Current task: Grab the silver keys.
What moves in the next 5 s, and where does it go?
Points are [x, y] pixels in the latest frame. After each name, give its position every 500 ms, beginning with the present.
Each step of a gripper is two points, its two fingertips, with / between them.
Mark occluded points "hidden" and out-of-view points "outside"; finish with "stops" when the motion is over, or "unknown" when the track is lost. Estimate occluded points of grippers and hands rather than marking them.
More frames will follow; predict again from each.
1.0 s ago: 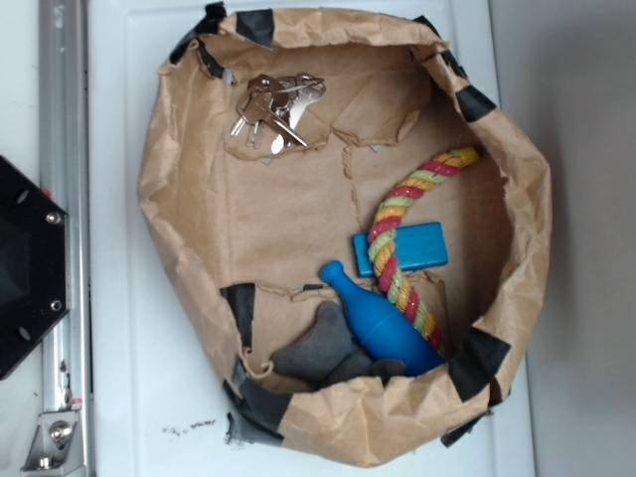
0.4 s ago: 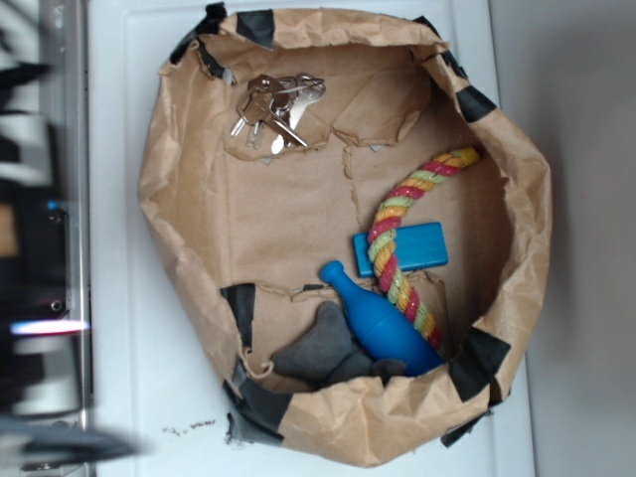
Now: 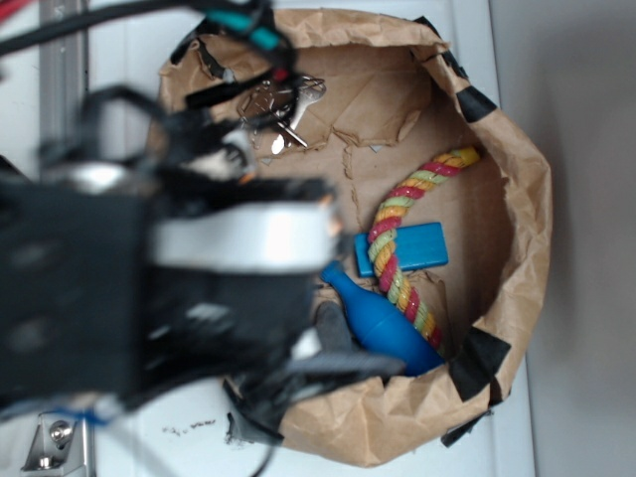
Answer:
robot's right gripper: [245, 188]/[284, 307] [239, 132]/[301, 226] [241, 131]/[303, 224] [302, 140]/[355, 218] [273, 86]/[321, 174] [252, 68]/[290, 157] [247, 144]/[289, 232] [285, 171]/[318, 253] [287, 86]/[318, 175] [280, 51]/[311, 140] [273, 59]/[298, 147]

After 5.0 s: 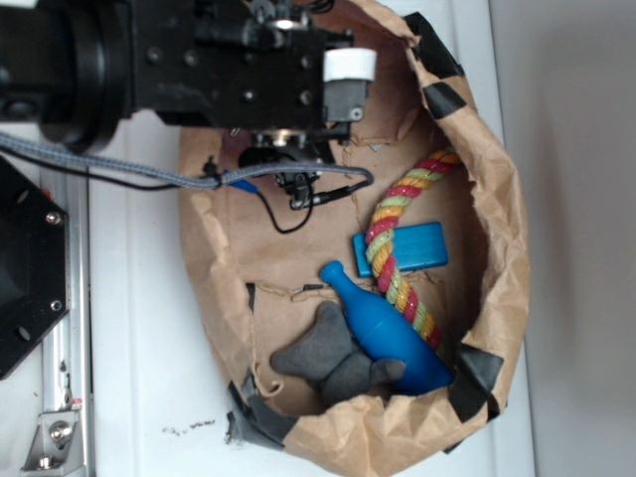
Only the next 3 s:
robot's right gripper: [273, 59]/[298, 147] [289, 94]/[309, 175] [294, 112]/[307, 164] [304, 118]/[310, 140] [302, 121]/[308, 142] [275, 156]/[284, 180] [300, 166]/[310, 193]

